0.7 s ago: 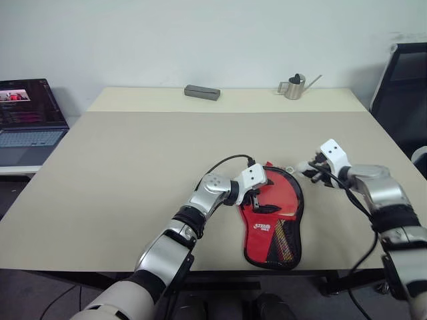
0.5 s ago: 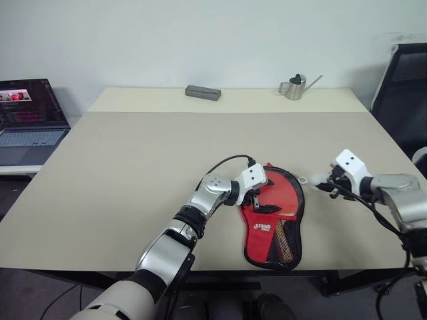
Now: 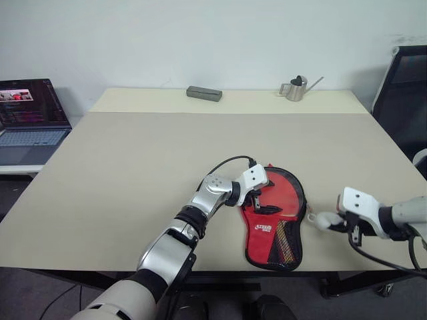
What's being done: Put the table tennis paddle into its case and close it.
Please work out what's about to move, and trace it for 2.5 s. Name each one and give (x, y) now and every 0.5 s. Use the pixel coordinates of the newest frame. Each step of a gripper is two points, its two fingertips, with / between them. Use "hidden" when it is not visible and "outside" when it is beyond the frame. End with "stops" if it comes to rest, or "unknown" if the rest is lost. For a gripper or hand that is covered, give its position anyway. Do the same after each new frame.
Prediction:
white ball zipper charm: (325, 221) (328, 281) (322, 299) (303, 299) (300, 288) (300, 283)
left gripper: (275, 185)/(283, 210) (277, 187)/(285, 212) (280, 189)/(288, 214) (279, 188)/(288, 214) (275, 193)/(280, 220) (269, 195)/(272, 223)
right gripper: (326, 227)/(328, 219) (332, 289)/(333, 280) (327, 308)/(326, 297) (321, 317)/(312, 293) (309, 260)/(307, 237) (300, 218)/(302, 198)

